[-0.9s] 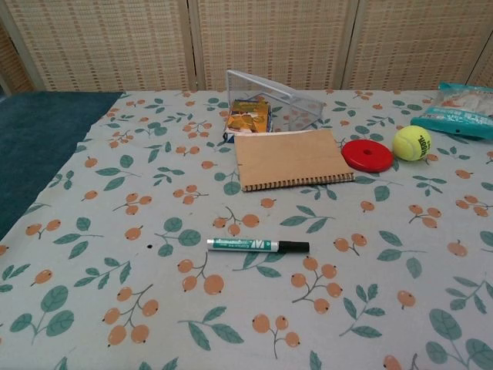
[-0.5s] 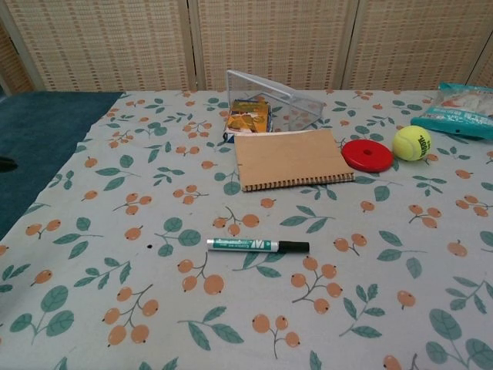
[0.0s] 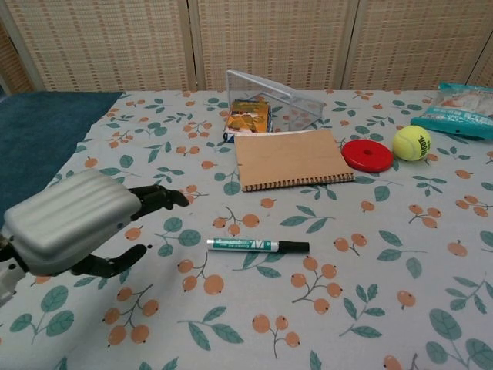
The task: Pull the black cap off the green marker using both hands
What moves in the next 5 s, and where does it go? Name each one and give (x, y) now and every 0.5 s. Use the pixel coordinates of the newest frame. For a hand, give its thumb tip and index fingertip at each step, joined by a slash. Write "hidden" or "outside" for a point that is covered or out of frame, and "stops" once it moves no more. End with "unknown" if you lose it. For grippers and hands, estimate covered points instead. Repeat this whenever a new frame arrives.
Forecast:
green marker: (246, 245) (246, 245) (244, 250) (246, 245) (255, 219) (266, 206) (274, 207) (280, 209) (284, 209) stops
black marker cap: (293, 247) (293, 247) (292, 255) (296, 250) (310, 218) (326, 202) (335, 204) (342, 206) (346, 206) (347, 201) (348, 201)
left robot hand: (145, 247)/(187, 203) (218, 263)/(246, 236) (224, 261)/(247, 241) (230, 252)/(250, 236) (238, 229)/(255, 210) (248, 216)/(264, 197) (254, 218)/(270, 199) (260, 221)/(275, 201) stops
right robot hand: outside outside outside outside outside (388, 213)/(370, 169) (340, 215)/(339, 190) (332, 218)/(334, 197) (332, 217)/(333, 198) (333, 212)/(335, 193) (334, 212)/(338, 194)

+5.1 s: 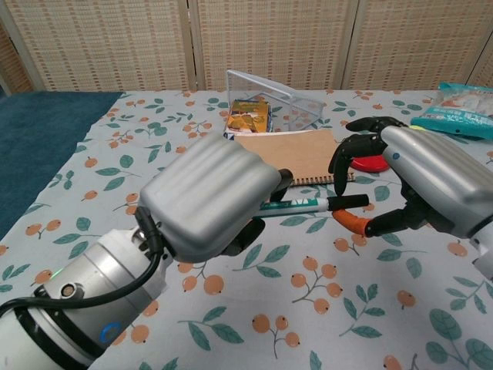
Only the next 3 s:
green marker: (287, 207) (287, 210) (261, 205) (235, 237) (236, 249) stops
black marker cap: (348, 202) (352, 207) (382, 207) (390, 249) (357, 220) stops
left robot hand: (263, 220)/(277, 200) (261, 222)/(274, 203) (236, 217)/(248, 198) (216, 245)/(227, 230) (215, 254)/(239, 231) (200, 245)/(244, 176) (105, 231)/(154, 146)
right robot hand: (334, 213)/(339, 194) (338, 218)/(344, 200) (368, 217)/(374, 200) (379, 258)/(382, 242) (391, 237)/(366, 213) (436, 236)/(403, 146) outside

